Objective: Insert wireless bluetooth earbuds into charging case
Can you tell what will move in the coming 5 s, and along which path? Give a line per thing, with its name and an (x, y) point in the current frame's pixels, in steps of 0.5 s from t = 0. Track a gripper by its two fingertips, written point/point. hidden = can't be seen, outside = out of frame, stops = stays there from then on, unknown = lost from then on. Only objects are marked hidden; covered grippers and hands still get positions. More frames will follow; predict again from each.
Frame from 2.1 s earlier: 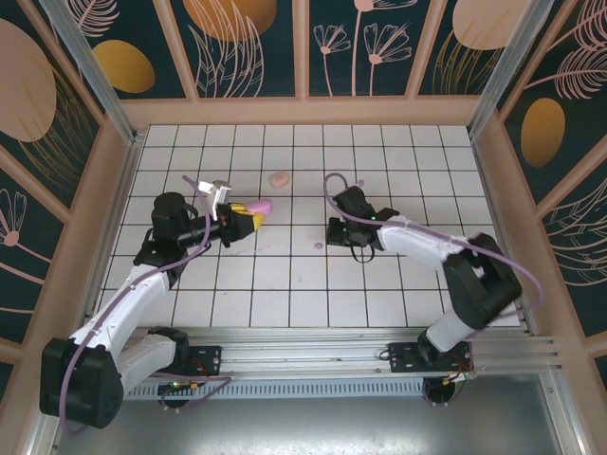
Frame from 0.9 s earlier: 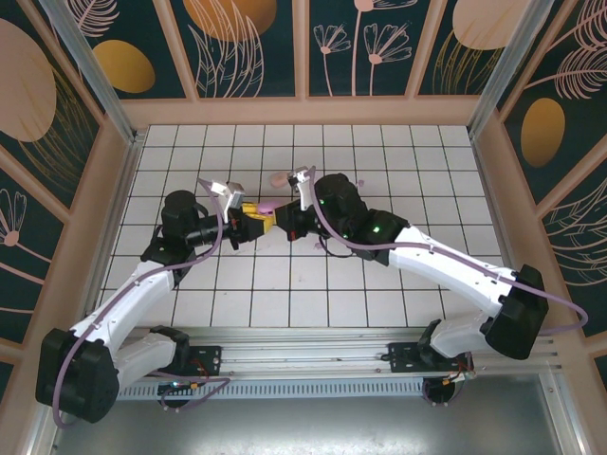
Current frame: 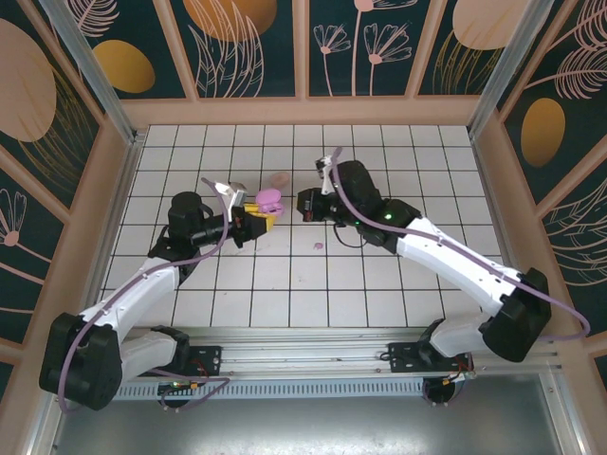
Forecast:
robot's right gripper: (298, 198)/(298, 198) (331, 231)/(339, 236) (314, 243)/(323, 249) (305, 239)/(316, 246) (306, 241)/(318, 248) (313, 243)/(323, 249) (309, 237)/(318, 241) (306, 233)/(316, 235) (311, 245)/(319, 244) (311, 243)/(317, 241) (315, 242)/(317, 241)

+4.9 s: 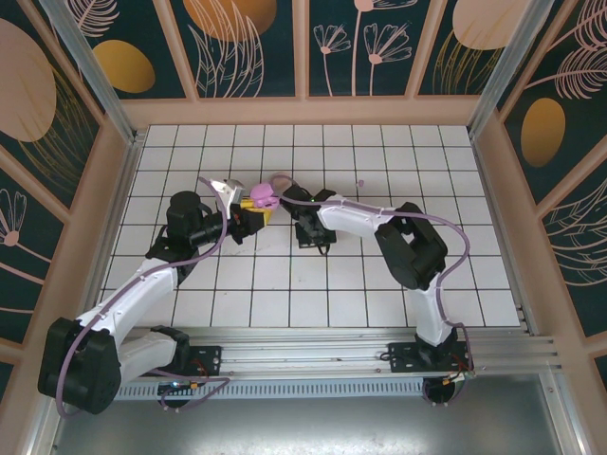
robot's right gripper: (314, 242)/(316, 242) (320, 213)/(320, 213) (290, 199)/(290, 199) (265, 207)/(265, 207) (261, 205)/(262, 205) (259, 206)/(265, 205) (263, 204)/(270, 203) (300, 175)/(310, 175) (362, 176)/(370, 179) stops

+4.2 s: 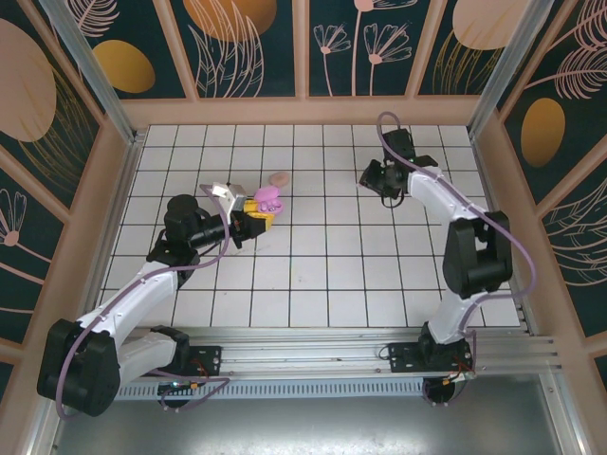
robot's right gripper: (365, 182)/(372, 185) (362, 175)/(369, 178) (361, 180)/(368, 182) (359, 181)/(362, 183) (354, 185)/(355, 185) (325, 185)/(325, 185) (288, 190)/(289, 190) (284, 196)/(284, 195) (281, 200)/(282, 200) (278, 204)/(283, 200) (276, 204)/(282, 200)

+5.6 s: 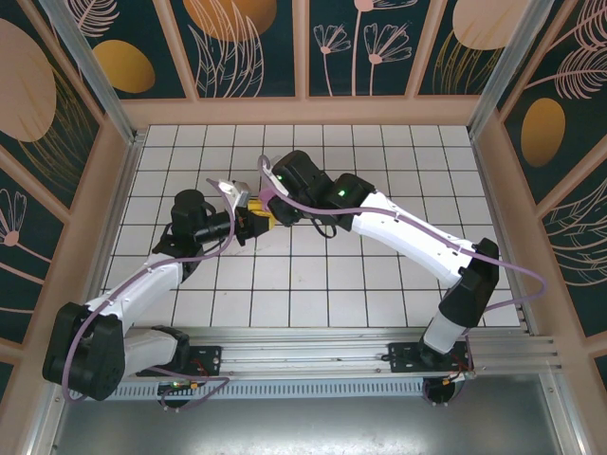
purple charging case: (272, 199) (273, 200) (275, 205) (277, 204) (277, 204) (278, 202) (279, 199) (293, 183) (304, 175) (309, 180) (310, 180)
robot's left gripper: (272, 207)/(276, 212) (273, 208)/(277, 213) (275, 211)/(278, 218) (276, 205)/(279, 212) (276, 204)/(279, 211) (276, 202)/(279, 209) (276, 199)/(281, 212) (257, 189)/(276, 214) (244, 198)/(268, 217) stops
robot's right gripper: (274, 205)/(281, 199) (286, 182)/(290, 180) (276, 187)/(277, 186) (297, 201)/(302, 199) (286, 201)/(296, 201) (281, 203)/(291, 206) (280, 200)/(282, 202) (304, 172)/(307, 175) (303, 173)/(306, 176) (310, 179)/(314, 181) (309, 176)/(320, 183)

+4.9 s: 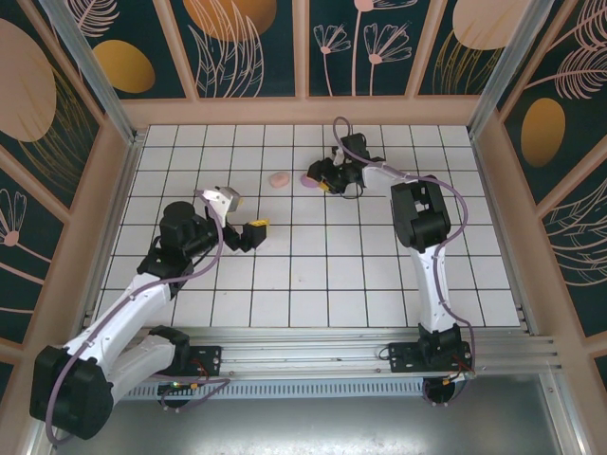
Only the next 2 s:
robot's left gripper: (243, 199)/(268, 218) (223, 193)/(254, 206) (181, 188)/(216, 186) (169, 213)/(203, 208) (165, 210)/(199, 205)
robot's right gripper: (308, 177)/(318, 183) (322, 159)/(339, 165) (379, 169)/(412, 177) (408, 211)/(442, 215) (412, 210)/(444, 214)

